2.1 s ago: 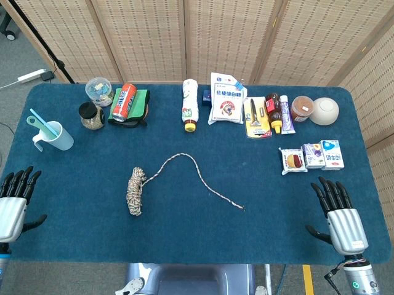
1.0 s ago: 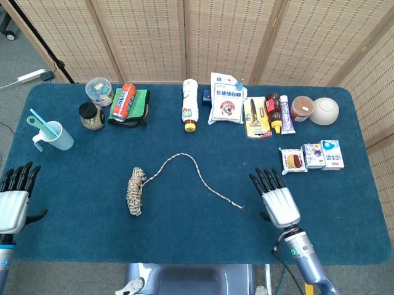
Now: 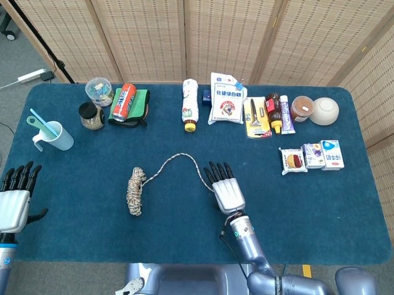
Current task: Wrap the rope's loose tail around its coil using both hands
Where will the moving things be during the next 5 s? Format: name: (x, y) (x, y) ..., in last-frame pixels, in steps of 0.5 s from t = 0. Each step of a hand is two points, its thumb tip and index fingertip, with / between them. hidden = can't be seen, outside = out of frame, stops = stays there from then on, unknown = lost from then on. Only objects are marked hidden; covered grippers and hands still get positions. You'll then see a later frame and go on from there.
left robot hand: (47, 210)/(41, 166) (48, 210)/(43, 167) (49, 211)/(43, 167) (49, 211)/(43, 168) (49, 211)/(42, 167) (49, 211)/(42, 168) (49, 211)/(42, 168) (49, 211)/(42, 168) (50, 211)/(44, 168) (70, 208)/(67, 165) (102, 205)/(104, 163)
right robot hand: (219, 203)/(204, 168) (228, 193)/(215, 160) (230, 186)/(221, 163) (229, 185)/(222, 173) (228, 186)/(223, 178) (227, 187)/(223, 181) (227, 187)/(225, 183) (227, 188)/(225, 184) (228, 187)/(226, 184) (235, 186)/(233, 183) (241, 185)/(239, 181)

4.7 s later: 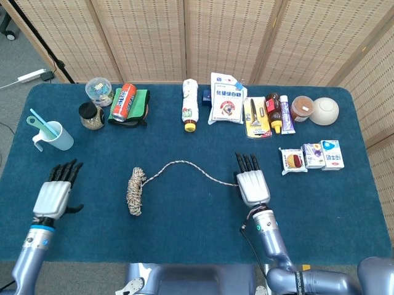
speckled rope coil with tail: (141, 185) (141, 185) (142, 185) (140, 184) (136, 178) (138, 176) (139, 178) (139, 181) (141, 180) (151, 173) (161, 170)
left robot hand: (83, 205)/(83, 163) (115, 205)/(118, 163) (142, 206)/(147, 164) (142, 209)/(146, 168) (121, 197)/(124, 155) (118, 191)/(121, 152) (122, 195)/(126, 157) (121, 192)/(122, 169) (123, 187)/(124, 172) (135, 178)/(138, 165) (146, 174)/(149, 161)
right robot hand: (239, 186)/(236, 183) (243, 184)/(241, 180) (246, 182)/(244, 178) (246, 180)/(244, 176) (246, 179)/(245, 176) (247, 178)/(247, 174) (249, 177)/(249, 173) (248, 178)/(248, 174) (244, 179)/(243, 176) (231, 179)/(231, 175) (216, 168)/(215, 164)

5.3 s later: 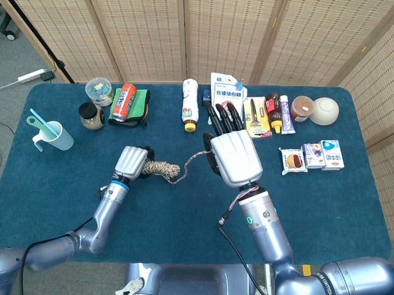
speckled rope coil with tail: (163, 168) (168, 167) (175, 175) (175, 180) (175, 189) (180, 193) (188, 177) (192, 156) (198, 145) (203, 143) (203, 151)
left robot hand: (149, 175)/(152, 161) (156, 172)/(159, 159) (163, 181)/(169, 168) (162, 185)/(168, 173) (162, 193)/(170, 180) (169, 198)/(175, 184) (181, 184)/(183, 168) (186, 162)/(186, 148) (190, 151)/(191, 135) (195, 148)/(196, 133) (193, 156)/(197, 142)
right robot hand: (208, 154)/(207, 150) (197, 148)/(196, 144) (196, 133)/(195, 128) (207, 111)/(206, 106) (220, 105)/(221, 101) (225, 118)/(226, 115) (225, 139)/(226, 135) (223, 157)/(223, 154) (216, 175)/(215, 171) (207, 192)/(206, 188) (194, 191)/(193, 187)

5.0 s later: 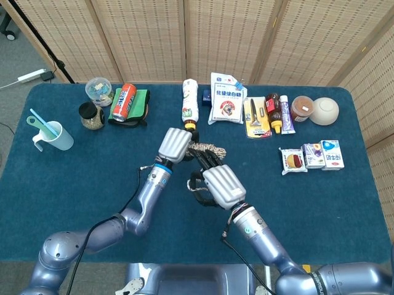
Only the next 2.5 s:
speckled rope coil with tail: (203, 151) (202, 166) (200, 175) (199, 175) (199, 167) (198, 163)
left robot hand: (193, 156)/(197, 142) (195, 168)/(201, 156) (190, 178)/(198, 166) (189, 179)/(196, 166) (192, 172)/(195, 158) (191, 168)/(193, 153)
right robot hand: (194, 191)/(193, 187) (185, 170)/(185, 166) (197, 140)/(198, 136) (210, 137)/(211, 133) (210, 157)/(211, 152) (208, 178)/(207, 172)

